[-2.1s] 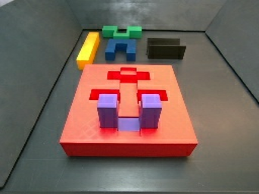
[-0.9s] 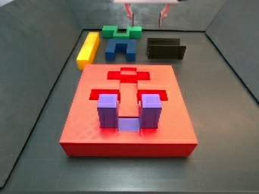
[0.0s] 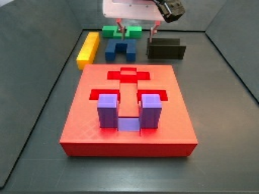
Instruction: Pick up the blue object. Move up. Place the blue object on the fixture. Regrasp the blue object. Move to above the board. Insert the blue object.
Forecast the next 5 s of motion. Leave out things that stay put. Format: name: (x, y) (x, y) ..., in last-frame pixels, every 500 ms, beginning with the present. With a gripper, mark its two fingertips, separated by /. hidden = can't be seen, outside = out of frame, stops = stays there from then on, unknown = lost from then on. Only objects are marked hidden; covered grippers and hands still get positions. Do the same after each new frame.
gripper: (150, 40)/(125, 39) (148, 44)/(123, 43) (143, 46)/(119, 44) (143, 50)/(119, 48) (144, 55)/(119, 53) (143, 54)/(119, 53) (138, 57)/(114, 55) (137, 57)/(113, 54) (138, 57)/(114, 54) (132, 56)/(121, 55) (134, 55)/(123, 53)

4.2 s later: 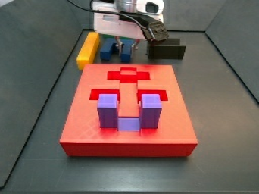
blue U-shaped block: (117, 49) (118, 48) (118, 47) (119, 46) (121, 39) (125, 32) (136, 27) (146, 21) (155, 21) (162, 22) (168, 27)
gripper: (132, 56)/(121, 54) (133, 56)/(122, 54) (134, 54)/(123, 52) (133, 53)/(123, 52) (134, 39)/(122, 38) (141, 34)/(129, 34) (154, 23)/(141, 24) (165, 18)/(152, 18) (176, 13)/(163, 15) (185, 12)/(172, 13) (187, 19)/(174, 20)

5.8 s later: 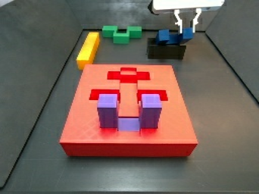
blue U-shaped block: (173, 39) (171, 41) (169, 41) stops
gripper: (193, 32)/(181, 33) (190, 34)/(178, 35) (188, 36)/(176, 36) (197, 28)/(170, 29) (198, 18)/(170, 16) (201, 24)/(173, 19) (204, 28)/(176, 24) (205, 33)/(175, 32) (207, 36)/(175, 37) (206, 41)/(177, 43) (199, 41)/(170, 44)

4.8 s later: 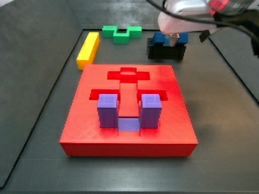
gripper: (201, 40)/(173, 43) (200, 45)/(171, 45) (203, 39)/(174, 36) (194, 32)/(167, 27) (198, 32)/(171, 27) (201, 33)/(174, 30) (198, 38)/(173, 36) (195, 39)/(171, 38) (194, 40)/(169, 39) (187, 39)/(176, 39) (186, 38)/(175, 37)

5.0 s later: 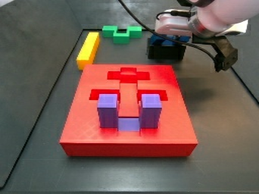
blue U-shaped block: (170, 39) (171, 36) (179, 16) hidden hidden hidden hidden hidden hidden (146, 1) (142, 18)
gripper: (186, 38)/(175, 37) (188, 37)/(177, 37) (195, 17)/(183, 16) outside outside outside outside outside outside outside (172, 1)/(153, 2)

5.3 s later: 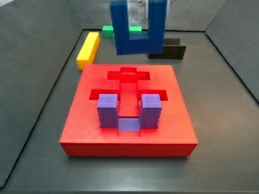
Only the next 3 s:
blue U-shaped block: (139, 28) (137, 36) (135, 43) (132, 48) (130, 52) (128, 56) (127, 58)
gripper: (166, 14)/(147, 16) (164, 23)/(145, 25) (160, 31)/(142, 33) (158, 37)/(140, 38) (155, 43)/(138, 44) (153, 47)/(136, 48) (152, 50)/(135, 50)

